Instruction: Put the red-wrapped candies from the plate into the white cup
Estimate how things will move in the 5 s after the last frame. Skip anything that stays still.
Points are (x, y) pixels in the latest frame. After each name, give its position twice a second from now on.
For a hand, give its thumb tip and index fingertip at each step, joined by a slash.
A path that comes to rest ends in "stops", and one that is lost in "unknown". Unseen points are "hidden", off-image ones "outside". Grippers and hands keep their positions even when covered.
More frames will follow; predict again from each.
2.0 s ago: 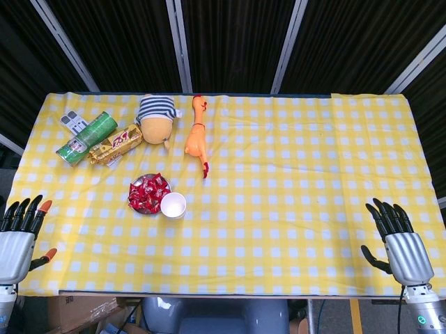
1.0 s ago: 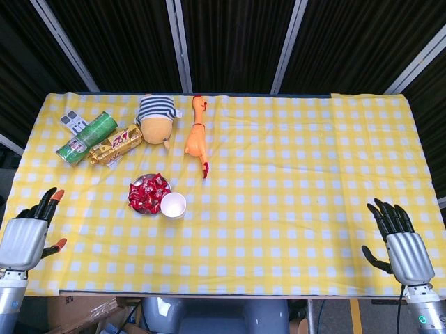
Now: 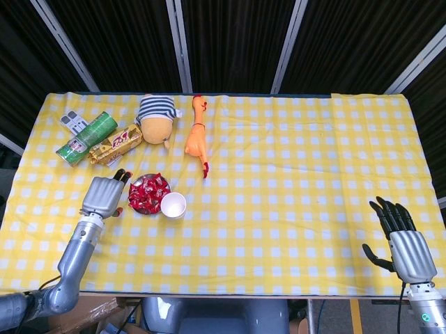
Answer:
red-wrapped candy: (156, 181) (156, 181) (156, 181) (156, 188) (154, 193) (149, 191) (150, 188) (162, 191) (178, 200) (177, 207) (177, 207)
left robot hand: (122, 209)/(131, 173) (136, 210)/(146, 174) (143, 212)/(152, 178) (145, 213)/(152, 185) (144, 210)/(150, 187) (139, 204)/(147, 184) (140, 200)/(150, 178) (151, 202)/(163, 181) (169, 212)/(178, 190) (168, 206)/(177, 184) (141, 209)/(151, 176)

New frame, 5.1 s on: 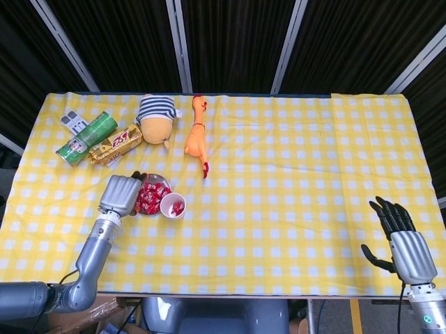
red-wrapped candy: (150, 189) (150, 190) (151, 191) (153, 194) (151, 197) (145, 194) (146, 193) (162, 199) (175, 207) stops
red-wrapped candy: (153, 207) (153, 207) (153, 207) (153, 207) (153, 213) (152, 220) (152, 220) (152, 220) hidden (152, 220) (152, 220)
left robot hand: (136, 210)/(146, 175) (139, 212)/(150, 178) (143, 213)/(155, 180) (146, 213)/(157, 184) (144, 208)/(154, 187) (137, 202)/(148, 184) (138, 201)/(148, 181) (154, 206)/(165, 185) (167, 212)/(179, 189) (154, 205)/(163, 180) (124, 208)/(131, 178)

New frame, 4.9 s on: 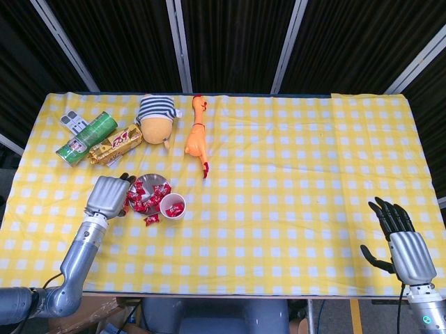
red-wrapped candy: (125, 203) (125, 203) (125, 203) (125, 203) (126, 203) (132, 202) (146, 201) (164, 202) (173, 205) stops
left robot hand: (128, 207)/(135, 178) (111, 209)/(116, 179) (113, 215)/(116, 189) (122, 214)/(125, 191) (124, 212)/(128, 193) (131, 211)/(134, 193) (145, 210)/(150, 190) (162, 211)/(168, 189) (163, 212)/(168, 187) (151, 218)/(161, 191) (143, 223)/(154, 204)

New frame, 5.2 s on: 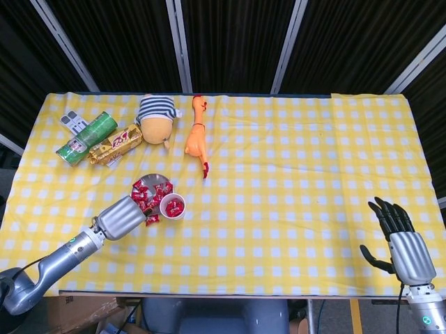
red-wrapped candy: (152, 220) (152, 220) hidden hidden hidden hidden (173, 206) stops
left robot hand: (141, 224)/(151, 211) (148, 226)/(158, 217) (151, 225)/(161, 216) (151, 225)/(161, 216) (148, 223)/(160, 213) (153, 216)/(167, 201) (166, 213)/(182, 196) (168, 207)/(181, 185) (147, 204)/(160, 174) (140, 209)/(152, 175) (146, 213)/(159, 181)

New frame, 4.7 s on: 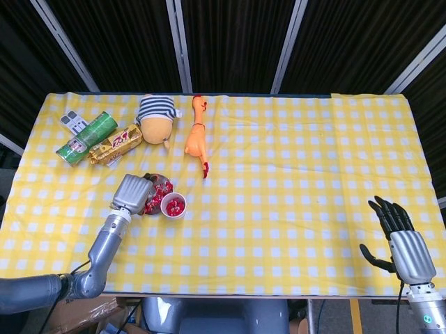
red-wrapped candy: (152, 203) (153, 203) (153, 202) (153, 200) (150, 198) (151, 193) (164, 191) (173, 201) (175, 205) stops
left robot hand: (144, 211)/(155, 178) (148, 214)/(162, 182) (147, 213)/(160, 185) (146, 210)/(157, 187) (142, 207)/(153, 185) (144, 202)/(155, 179) (157, 200)/(169, 177) (168, 208)/(180, 185) (171, 205)/(181, 181) (149, 202)/(160, 172) (145, 209)/(158, 177)

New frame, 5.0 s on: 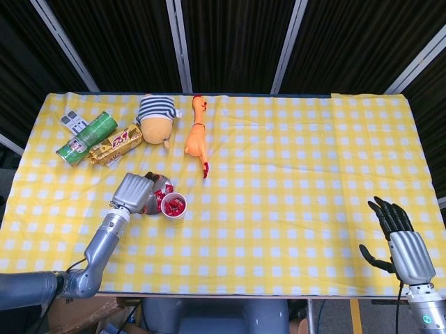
red-wrapped candy: (169, 189) (169, 189) (169, 189) (166, 191) (165, 192) (161, 198) (158, 199) (157, 198) (150, 193) (162, 189) (173, 199)
left robot hand: (145, 209)/(158, 177) (157, 212)/(171, 183) (157, 212)/(169, 186) (151, 212)/(164, 185) (153, 213)/(166, 186) (152, 213)/(164, 189) (150, 210)/(161, 189) (147, 207)/(159, 188) (141, 201)/(153, 183) (153, 198)/(166, 178) (166, 207)/(178, 188)

